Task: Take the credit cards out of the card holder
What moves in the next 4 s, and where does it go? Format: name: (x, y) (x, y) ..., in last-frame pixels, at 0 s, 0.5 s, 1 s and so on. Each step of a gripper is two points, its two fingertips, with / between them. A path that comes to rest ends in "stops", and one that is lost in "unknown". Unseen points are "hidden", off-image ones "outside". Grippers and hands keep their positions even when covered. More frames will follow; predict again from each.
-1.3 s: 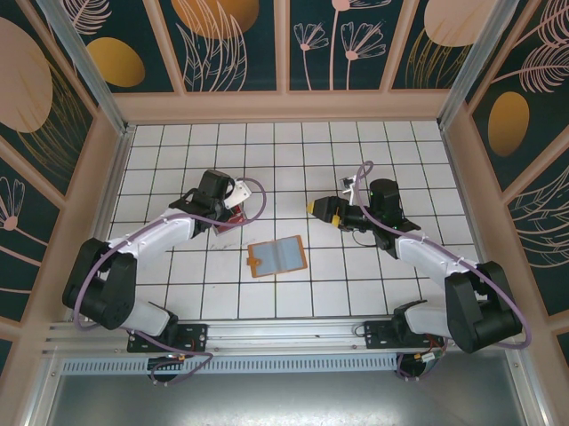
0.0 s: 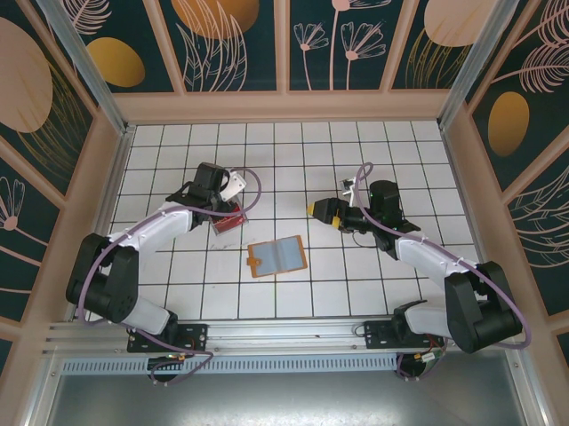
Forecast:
robot's left gripper: (214, 185)/(228, 201) (212, 183)/(226, 198) (207, 181)/(222, 196) (196, 157)/(224, 174) (168, 178)/(204, 177) (140, 218)/(174, 205) (134, 218)/(164, 204) (147, 198)/(177, 188) (149, 195)/(180, 187)
robot's right gripper: (308, 208)/(321, 211) (308, 208)/(321, 211) (308, 208)/(321, 211) (311, 208)/(324, 211) (332, 193)/(355, 198) (379, 191)/(411, 198) (390, 189)/(421, 196) stops

